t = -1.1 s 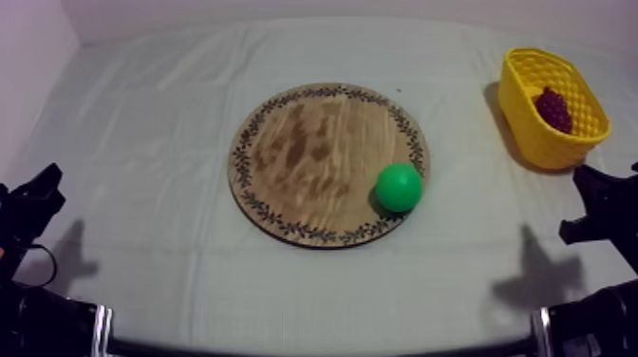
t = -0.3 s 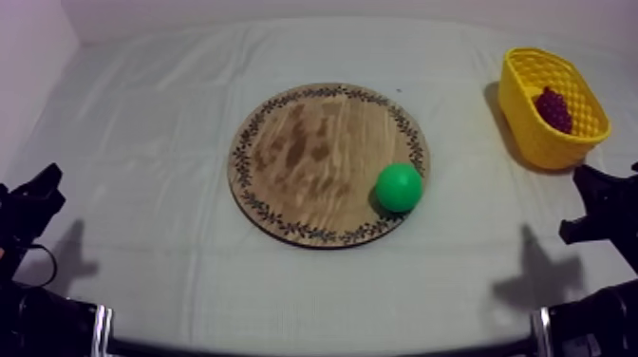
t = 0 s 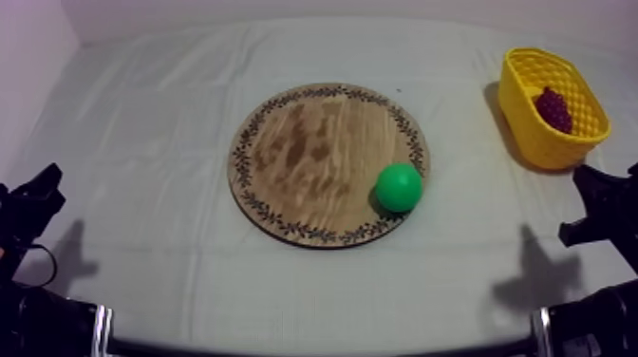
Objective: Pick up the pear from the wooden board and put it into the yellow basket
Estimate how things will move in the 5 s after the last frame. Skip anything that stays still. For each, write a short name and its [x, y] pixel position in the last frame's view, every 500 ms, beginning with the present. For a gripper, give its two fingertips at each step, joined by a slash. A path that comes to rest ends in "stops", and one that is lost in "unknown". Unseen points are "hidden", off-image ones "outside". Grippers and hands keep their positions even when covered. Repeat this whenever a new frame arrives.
green round pear: [399, 187] [399, 187] [399, 187] [399, 187] [399, 187] [399, 187] [399, 187] [399, 187] [398, 187] [398, 187] [412, 167]
right gripper: [575, 169]/[580, 165] [575, 137]/[580, 132] [529, 63]/[532, 56] [445, 36]/[450, 34] [413, 84]/[418, 84] [405, 119]/[442, 118] [394, 147]/[458, 142] [386, 183]/[459, 174] [380, 189]/[443, 182] [375, 195]/[427, 191] [389, 174]/[436, 168]

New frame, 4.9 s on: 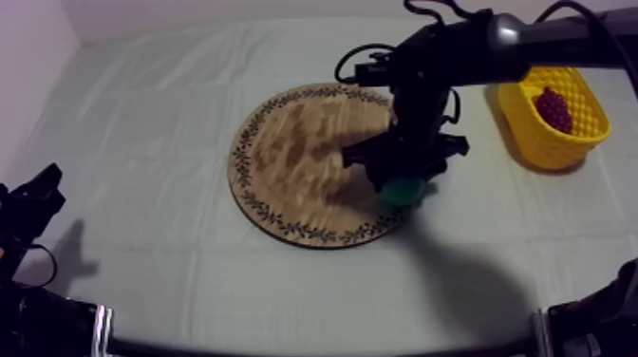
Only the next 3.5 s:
green round pear: [403, 183] [475, 113] [583, 64] [585, 91] [547, 116] [541, 123] [543, 125] [544, 128]
right gripper: [379, 191]/[427, 185] [454, 119]/[495, 112] [566, 68]/[599, 64] [570, 94]/[600, 93] [562, 83]/[578, 88] [566, 107]/[583, 111] [572, 141]/[595, 142] [577, 169]/[604, 167]

